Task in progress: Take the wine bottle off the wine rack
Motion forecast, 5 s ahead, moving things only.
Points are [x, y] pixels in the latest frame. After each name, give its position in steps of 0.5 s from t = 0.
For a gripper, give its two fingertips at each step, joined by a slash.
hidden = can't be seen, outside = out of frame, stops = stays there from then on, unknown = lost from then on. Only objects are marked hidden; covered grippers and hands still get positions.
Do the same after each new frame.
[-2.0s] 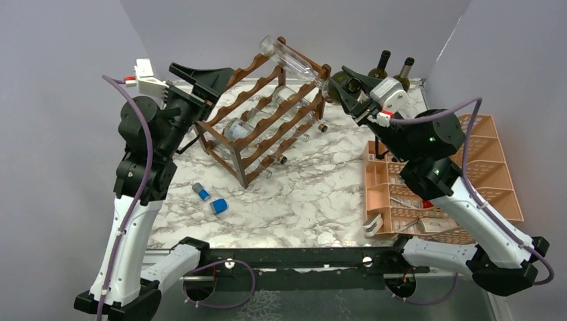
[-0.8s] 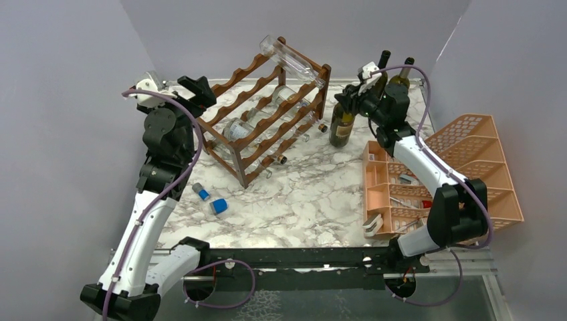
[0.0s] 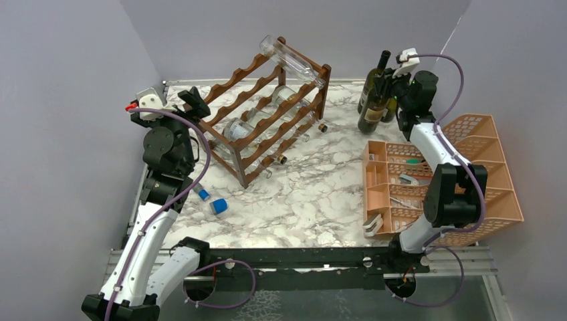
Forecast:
robot's left gripper: [162, 100]/[193, 87] [162, 99]/[193, 87] [162, 99]/[193, 87] [163, 100]/[194, 88] [169, 100]/[200, 89] [172, 100]/[203, 89] stops
robot's right gripper: [374, 77]/[380, 75] [379, 79]/[385, 78] [376, 74]/[394, 70] [395, 66]/[423, 65] [372, 81]/[392, 78] [306, 54]/[326, 43] [295, 65]/[315, 52] [285, 75]/[302, 62] [285, 72]/[301, 58] [284, 71]/[295, 60] [285, 72]/[296, 61]

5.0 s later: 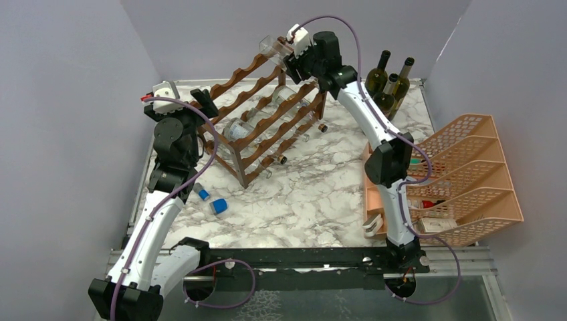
tall clear glass bottle: [289, 60] [286, 57] [302, 79] [322, 122] [334, 156] [335, 178] [334, 186] [335, 190] [334, 189] [335, 183] [334, 169]
robot's left gripper: [175, 99]/[205, 89] [175, 99]/[205, 89] [207, 91]/[235, 90] [269, 101]/[288, 122] [325, 157]/[326, 191] [319, 164]/[317, 194] [319, 165]/[319, 192] [327, 176]/[325, 202] [327, 177]/[326, 197] [325, 174]/[327, 193] [322, 165]/[329, 183]
robot's right gripper: [285, 72]/[296, 61] [283, 68]/[295, 61] [300, 90]/[312, 85] [330, 142]/[343, 137] [330, 171]/[342, 166] [329, 186]/[338, 181] [327, 191]/[336, 186] [326, 192]/[334, 188] [326, 194]/[334, 189] [331, 164]/[350, 155] [364, 147]/[387, 142]

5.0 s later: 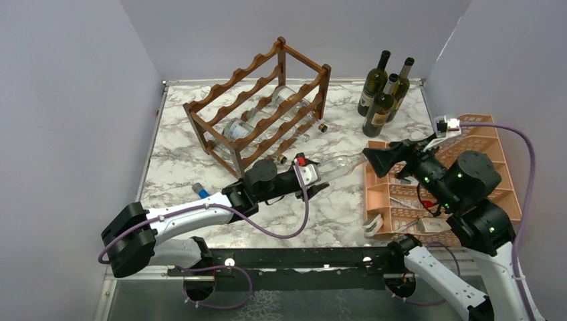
tall clear glass bottle: [334, 168] [332, 163] [331, 160] [341, 149] [377, 121] [408, 108] [411, 107] [407, 105] [398, 115] stops
robot's left gripper: [322, 165]/[329, 184] [322, 161]/[331, 177] [323, 162]/[332, 178] [317, 150]/[334, 176] [305, 139]/[326, 164] [295, 132]/[318, 155] [290, 130]/[315, 153] [290, 129]/[314, 152] [287, 127]/[312, 150] stops
robot's right gripper: [364, 147]/[387, 142] [341, 144]/[355, 143] [342, 141]/[348, 140] [356, 120]/[364, 120] [392, 98]/[400, 101] [423, 79]/[431, 83] [429, 78]/[437, 81] [419, 80]/[427, 82] [407, 92]/[415, 94] [407, 92]/[415, 94] [408, 85]/[432, 93]

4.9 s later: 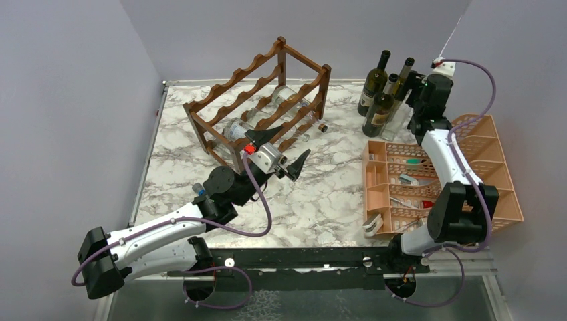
small clear glass bottle: [246, 155] [246, 155] [246, 155] [246, 155] [246, 155] [246, 155] [246, 155] [246, 155] [252, 159] [263, 166] [279, 170]
robot's left gripper: [284, 126]/[310, 149] [278, 124]/[305, 146] [260, 117]/[291, 136] [258, 116]/[288, 134] [257, 116]/[287, 134] stops
robot's right gripper: [406, 87]/[428, 94] [417, 83]/[446, 91] [327, 148]/[346, 143] [285, 199]/[301, 189] [264, 187]/[277, 176] [252, 176]/[261, 168] [253, 176]/[261, 171] [255, 175]/[259, 172] [261, 178]/[266, 176] [272, 181]/[277, 179] [289, 182]/[294, 179]

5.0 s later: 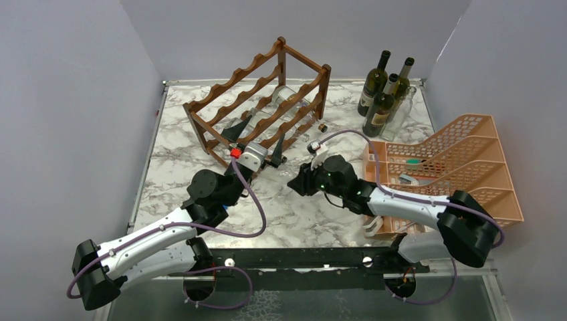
small clear glass bottle: [279, 170] [294, 176] [308, 176] [314, 184] [314, 186] [315, 188] [315, 190] [315, 187] [315, 185] [315, 184] [315, 175]
robot's left gripper: [253, 115]/[284, 133] [261, 117]/[290, 137] [281, 125]/[304, 151] [317, 172]/[318, 204] [322, 182]/[320, 212] [324, 187]/[322, 207] [322, 183]/[322, 203] [322, 180]/[324, 198] [322, 180]/[325, 198] [323, 176]/[327, 200] [322, 160]/[328, 191]
robot's right gripper: [289, 182]/[294, 179] [304, 187]/[309, 184] [319, 185]/[325, 183] [327, 192]/[333, 188] [324, 198]/[328, 193] [325, 200]/[329, 194] [320, 189]/[336, 178] [315, 182]/[331, 174] [314, 181]/[325, 176] [316, 179]/[323, 176] [323, 168]/[330, 166]

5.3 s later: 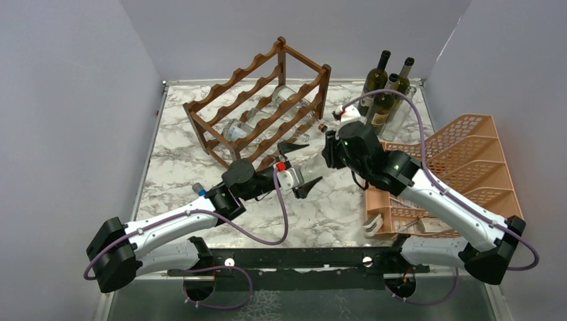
small clear glass bottle: [315, 166] [343, 140] [357, 126] [359, 120] stops
robot's left gripper: [310, 145]/[322, 176] [305, 142]/[320, 172] [306, 142]/[321, 172] [305, 142]/[320, 172] [302, 140]/[318, 170] [302, 140]/[318, 170] [301, 139]/[317, 169] [284, 131]/[306, 156] [276, 127]/[301, 150] stops
robot's right gripper: [325, 151]/[333, 149] [347, 121]/[355, 120] [362, 107]/[370, 107] [365, 100]/[372, 100] [362, 100]/[371, 100] [358, 97]/[376, 97] [352, 99]/[377, 98] [317, 142]/[336, 135] [282, 170]/[298, 163] [275, 165]/[290, 161] [271, 161]/[281, 159]

